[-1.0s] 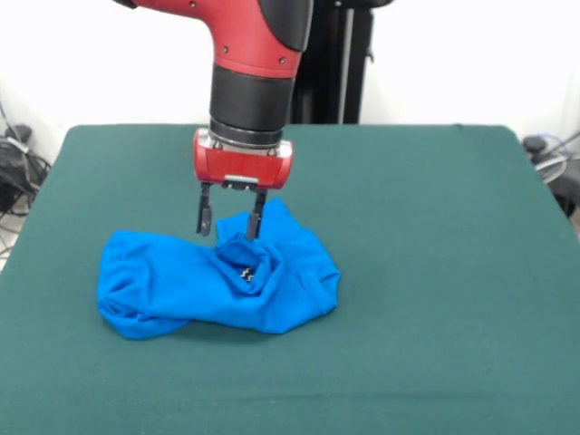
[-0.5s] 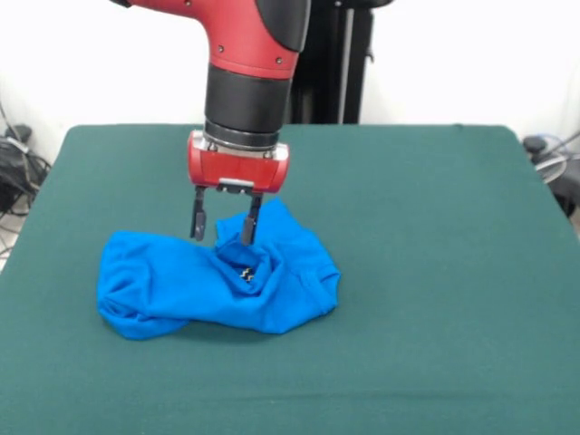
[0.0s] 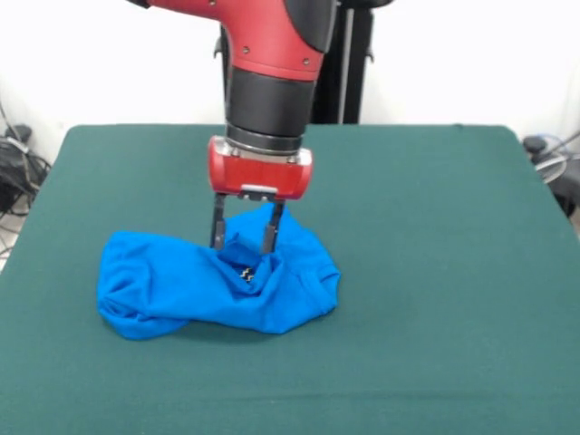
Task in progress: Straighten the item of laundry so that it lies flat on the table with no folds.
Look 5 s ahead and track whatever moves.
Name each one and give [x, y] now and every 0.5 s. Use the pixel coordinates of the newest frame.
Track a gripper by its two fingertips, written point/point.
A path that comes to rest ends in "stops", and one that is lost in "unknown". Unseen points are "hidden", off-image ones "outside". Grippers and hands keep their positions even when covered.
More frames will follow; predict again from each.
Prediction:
gripper: [263, 250]/[226, 248] [308, 253]/[273, 252] [305, 251]/[269, 250] [274, 236]/[239, 235] [252, 216]/[218, 214] [263, 217]/[229, 215] [267, 220]/[233, 218] [271, 224]/[237, 222] [285, 237]/[254, 237] [277, 259]/[246, 259] [277, 259]/[246, 259]

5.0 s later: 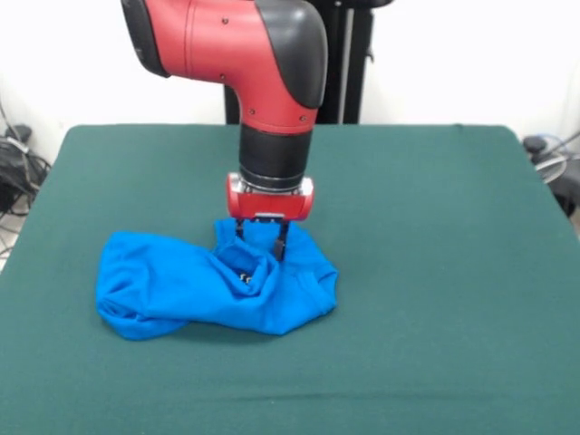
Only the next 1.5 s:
gripper: [274, 260]/[249, 260] [257, 263]/[257, 263] [258, 263]/[258, 263] [277, 256]/[277, 256]

